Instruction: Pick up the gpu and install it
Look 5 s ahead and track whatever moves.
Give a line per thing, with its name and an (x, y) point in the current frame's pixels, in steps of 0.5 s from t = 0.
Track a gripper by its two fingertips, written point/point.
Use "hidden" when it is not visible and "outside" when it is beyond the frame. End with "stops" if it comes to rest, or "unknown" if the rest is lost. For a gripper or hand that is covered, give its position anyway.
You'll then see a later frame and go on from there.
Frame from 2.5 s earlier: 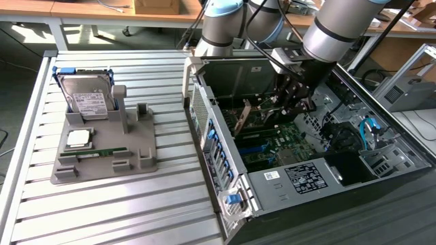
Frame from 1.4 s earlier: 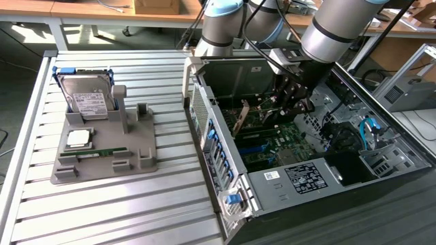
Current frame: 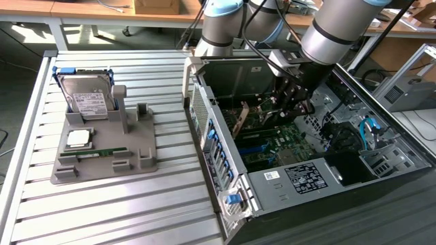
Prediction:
black graphics card with metal bracket: (267, 125) (267, 126) (268, 127) (268, 128) (269, 130) (269, 132) (270, 133) (270, 133) stops
gripper: (273, 113)/(276, 118) (274, 114)/(277, 119) (274, 115)/(277, 120) (274, 115)/(278, 121) (275, 117)/(278, 122) (276, 118)/(279, 124) (276, 120)/(279, 126) (275, 121)/(278, 127) (274, 121)/(277, 127) stops

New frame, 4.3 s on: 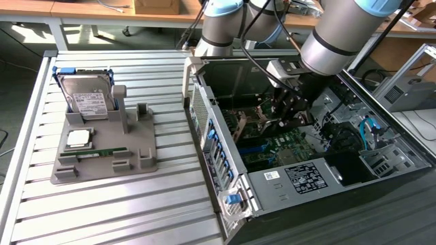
gripper: (272, 121)/(275, 127) (270, 122)/(274, 128) (271, 123)/(274, 129) (271, 124)/(274, 130) (271, 124)/(274, 130) (271, 124)/(274, 130) (271, 124)/(274, 130) (272, 125)/(275, 131) (271, 127)/(274, 133) (268, 128)/(271, 134) (268, 129)/(270, 135)

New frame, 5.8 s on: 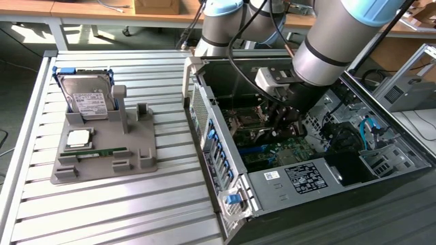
black graphics card with metal bracket: (260, 139) (259, 138) (258, 137) (257, 138) (255, 138) (254, 137) (254, 137) stops
gripper: (266, 130)/(269, 137) (265, 129)/(268, 135) (264, 128)/(267, 135) (264, 130)/(266, 136) (263, 131)/(266, 137) (262, 130)/(264, 137) (261, 130)/(263, 137) (261, 131)/(263, 137) (261, 132)/(264, 138) stops

